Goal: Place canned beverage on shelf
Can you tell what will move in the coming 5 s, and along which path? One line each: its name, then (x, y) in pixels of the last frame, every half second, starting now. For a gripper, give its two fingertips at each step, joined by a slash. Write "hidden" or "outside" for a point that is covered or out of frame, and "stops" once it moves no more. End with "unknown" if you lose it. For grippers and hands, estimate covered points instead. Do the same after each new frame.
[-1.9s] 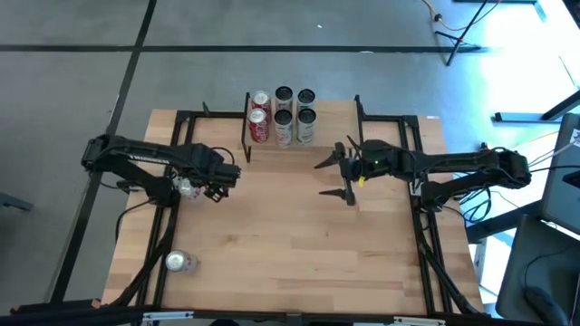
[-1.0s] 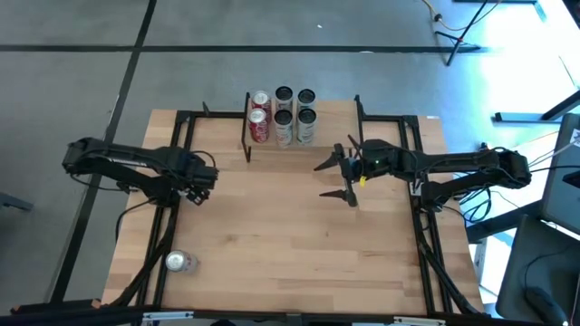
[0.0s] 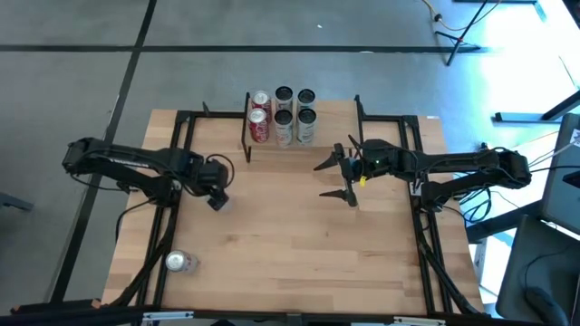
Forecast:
silver soda can: (220, 200) (226, 201) (233, 201) (234, 201) (233, 202) (232, 202) (244, 207) (274, 220) (295, 229) stops
robot's left gripper: (209, 190)/(220, 201) (227, 193)/(236, 204) (227, 193)/(236, 205) (228, 192)/(237, 205) (227, 188)/(238, 204) (227, 194)/(238, 210) (245, 202)/(251, 214) (276, 213)/(280, 227) (292, 221)/(295, 238) (280, 220)/(283, 240) (275, 221)/(278, 240)
robot's right gripper: (319, 194)/(314, 170) (319, 194)/(314, 170) (319, 194)/(314, 170) (319, 194)/(314, 170) (319, 194)/(314, 170) (319, 194)/(314, 171) (321, 205)/(315, 182) (322, 238)/(311, 217) (320, 237)/(310, 215) (319, 237)/(311, 215) (301, 243)/(295, 221)

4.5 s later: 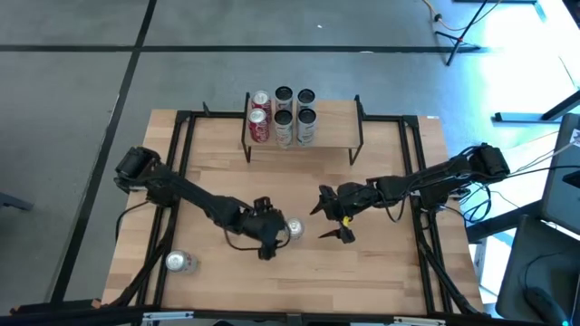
silver soda can: (295, 229) (294, 227) (293, 225) (292, 224) (316, 176) (335, 134) (332, 118) (329, 120) stops
robot's left gripper: (280, 220)/(283, 240) (275, 221)/(278, 240) (279, 212)/(283, 230) (277, 212)/(282, 231) (277, 215)/(281, 234) (277, 214)/(282, 232) (277, 214)/(282, 232) (277, 214)/(282, 232) (277, 214)/(282, 232) (278, 215)/(283, 233) (282, 210)/(286, 229)
robot's right gripper: (319, 237)/(311, 215) (301, 243)/(295, 221) (288, 241)/(282, 219) (286, 236)/(283, 219) (300, 197)/(303, 180) (325, 134)/(335, 119) (320, 120)/(330, 108) (316, 120)/(325, 109) (313, 119)/(327, 103) (325, 106)/(339, 87) (341, 176)/(337, 151)

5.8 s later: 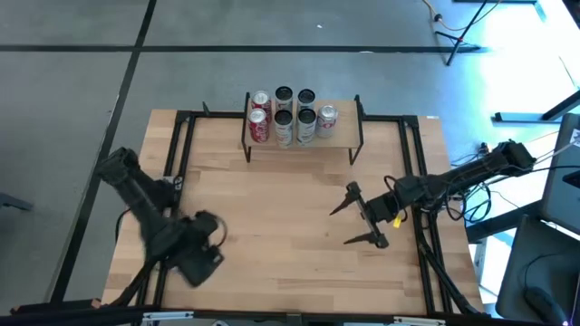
silver soda can: hidden (181, 262) (181, 262) (190, 259) (231, 250) (276, 241) hidden hidden hidden hidden (296, 248)
robot's left gripper: (201, 229)/(216, 245) (166, 252)/(185, 263) (168, 253)/(186, 264) (185, 255)/(198, 265) (227, 243)/(236, 257) (272, 230)/(276, 246) (289, 234)/(291, 251) (293, 240)/(294, 259) (290, 239)/(291, 262) (268, 234)/(273, 255) (277, 232)/(283, 252)
robot's right gripper: (343, 241)/(330, 214) (340, 250)/(328, 223) (341, 251)/(329, 224) (341, 252)/(329, 225) (335, 238)/(331, 212) (344, 243)/(343, 218) (341, 244)/(342, 221) (337, 245)/(338, 221) (332, 250)/(331, 225) (306, 254)/(304, 230) (291, 267)/(288, 243)

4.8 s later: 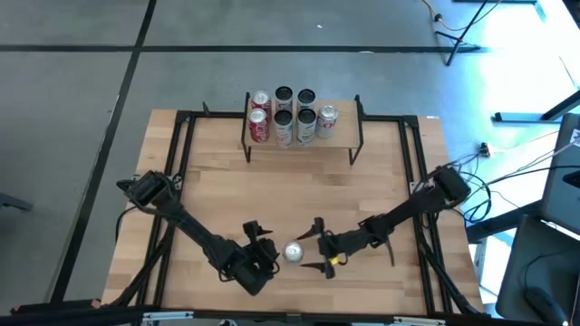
silver soda can: (326, 121) (326, 121) (326, 121) (326, 121) (327, 119) (327, 112) stops
silver soda can: (293, 253) (301, 240) (309, 227) (322, 171) (327, 138) (326, 130) stops
robot's left gripper: (273, 232)/(279, 252) (278, 234)/(284, 254) (274, 241)/(280, 262) (287, 232)/(292, 253) (292, 222)/(297, 242) (294, 220)/(299, 239) (294, 221)/(299, 241) (294, 222)/(299, 242) (295, 222)/(299, 241) (277, 207)/(278, 219) (263, 205)/(263, 208)
robot's right gripper: (301, 264)/(297, 240) (285, 267)/(282, 248) (294, 248)/(294, 229) (312, 175)/(318, 158) (315, 144)/(321, 129) (316, 136)/(322, 122) (313, 137)/(323, 118) (320, 131)/(327, 113) (331, 133)/(336, 113) (336, 189)/(336, 167) (332, 209)/(330, 189)

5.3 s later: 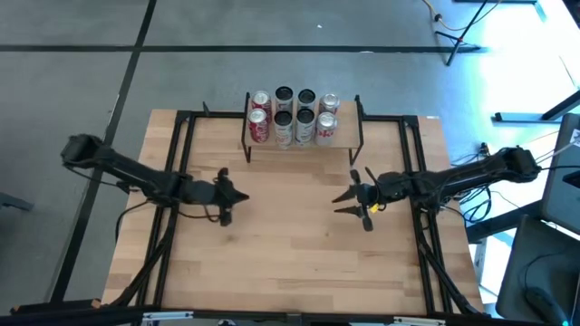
robot's left gripper: (251, 199)/(251, 199) (243, 191)/(243, 192) (239, 191)/(239, 191) (232, 179)/(232, 179) stops
robot's right gripper: (334, 211)/(332, 203) (338, 202)/(338, 201) (344, 190)/(344, 190) (352, 181)/(352, 181) (363, 164)/(363, 164) stops

